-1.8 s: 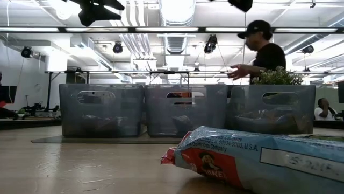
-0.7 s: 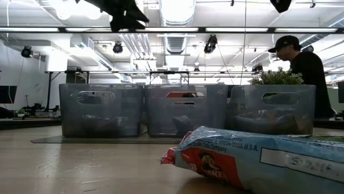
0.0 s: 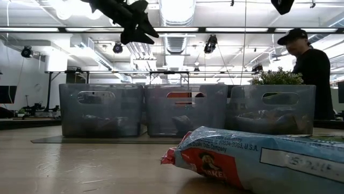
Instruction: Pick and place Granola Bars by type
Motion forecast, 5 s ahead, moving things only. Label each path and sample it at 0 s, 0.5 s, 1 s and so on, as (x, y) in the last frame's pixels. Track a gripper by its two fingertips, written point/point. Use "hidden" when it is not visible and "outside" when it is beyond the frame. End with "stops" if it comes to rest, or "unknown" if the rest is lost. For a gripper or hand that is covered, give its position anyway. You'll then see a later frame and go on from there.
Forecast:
robot's left gripper: (152, 40)/(156, 35) (160, 50)/(163, 47) (152, 74)/(154, 74) (140, 94)/(141, 94) (138, 111)/(138, 112) (137, 117)/(138, 118) (138, 117)/(139, 118) (137, 122)/(138, 123) (136, 123)/(137, 123) (135, 122)/(135, 123) (133, 112)/(134, 112)
robot's right gripper: outside outside outside (252, 1)/(252, 1) stops

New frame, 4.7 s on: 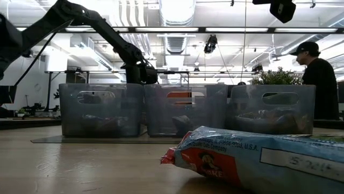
tan and yellow granola bar: hidden hidden hidden (176, 61) (196, 45) (218, 34) (240, 22) (249, 47) (242, 61) (239, 78) (242, 90)
robot's left gripper: (133, 118)/(134, 118) (133, 104)/(133, 104) (140, 84)/(141, 83) (161, 59)/(162, 57) (177, 49)/(178, 47) (199, 36)/(202, 32) (230, 17)/(233, 12) (245, 45)/(249, 40) (243, 58)/(246, 55) (242, 72)/(246, 68) (243, 76)/(247, 72)
robot's right gripper: (253, 2)/(253, 2) (253, 2)/(253, 2) (253, 2)/(253, 2) outside outside (287, 2)/(287, 2) stops

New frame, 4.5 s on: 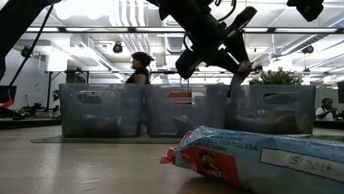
tan and yellow granola bar: (239, 78) (242, 90) (245, 103) (247, 113) stops
robot's left gripper: (242, 72)/(246, 68) (243, 76)/(247, 72) (238, 83)/(249, 72) (244, 78)/(255, 66) (247, 44)/(248, 44) (209, 14)/(209, 14) (164, 17)/(164, 17) (144, 12)/(144, 12) (141, 14)/(141, 14) (138, 14)/(138, 14) (137, 10)/(137, 10)
robot's right gripper: (288, 4)/(288, 4) (288, 4)/(288, 4) (288, 4)/(288, 4) (288, 4)/(288, 4) (288, 4)/(288, 4) (278, 5)/(278, 5) outside outside outside outside outside

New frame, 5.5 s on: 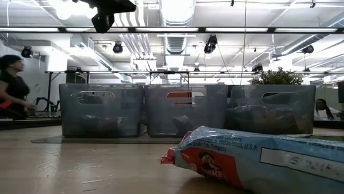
blue and silver granola bar: (320, 147) (320, 147) (320, 147) (320, 147) (320, 147) (320, 147) (320, 147) (320, 146) (319, 141) (285, 74) (235, 36)
light blue Quaker granola bar: (263, 162) (263, 162) (263, 162) (263, 162) (263, 162) (259, 162) (257, 163) stops
robot's left gripper: (133, 7)/(133, 7) (132, 6)/(132, 6) (128, 13)/(128, 13) stops
robot's right gripper: outside outside outside outside/(337, 23) outside outside/(334, 147) outside/(330, 180) outside/(337, 186) outside/(342, 186) (286, 93)/(285, 95) (198, 29)/(200, 32)

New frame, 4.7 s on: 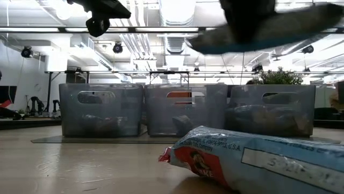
blue and silver granola bar: (263, 32) (216, 39) (199, 58) (196, 101) (193, 123) stops
robot's left gripper: (128, 14)/(128, 14) (128, 14)/(128, 14) (128, 13)/(128, 13) (129, 14)/(129, 14) (129, 14)/(129, 14) (131, 9)/(131, 9) (133, 4)/(133, 4) (133, 4)/(133, 4) (134, 9)/(134, 9) (135, 17)/(135, 16) (132, 23)/(137, 14)
robot's right gripper: (246, 47)/(247, 50) (191, 32)/(193, 34) (196, 65)/(198, 65) (192, 81)/(199, 83) (196, 35)/(201, 39) (211, 6)/(211, 6) (211, 3)/(211, 3) (226, 6)/(226, 6) (239, 17)/(239, 17) stops

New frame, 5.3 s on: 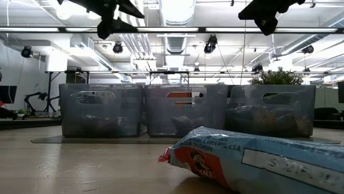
robot's left gripper: (136, 27)/(141, 16) (145, 38)/(149, 31) (157, 51)/(158, 47) (160, 75)/(159, 73) (157, 84)/(156, 83) (160, 84)/(160, 83) (161, 96)/(161, 95) (160, 110)/(160, 109) (157, 113)/(156, 112) (156, 115)/(153, 115) (152, 121)/(148, 123)
robot's right gripper: (239, 17)/(239, 17) (239, 17)/(239, 17) (240, 15)/(240, 15) (241, 16)/(241, 16) (241, 17)/(241, 17) (242, 17)/(242, 17) (244, 22)/(244, 22) (244, 22)/(244, 22) (247, 26)/(247, 26) stops

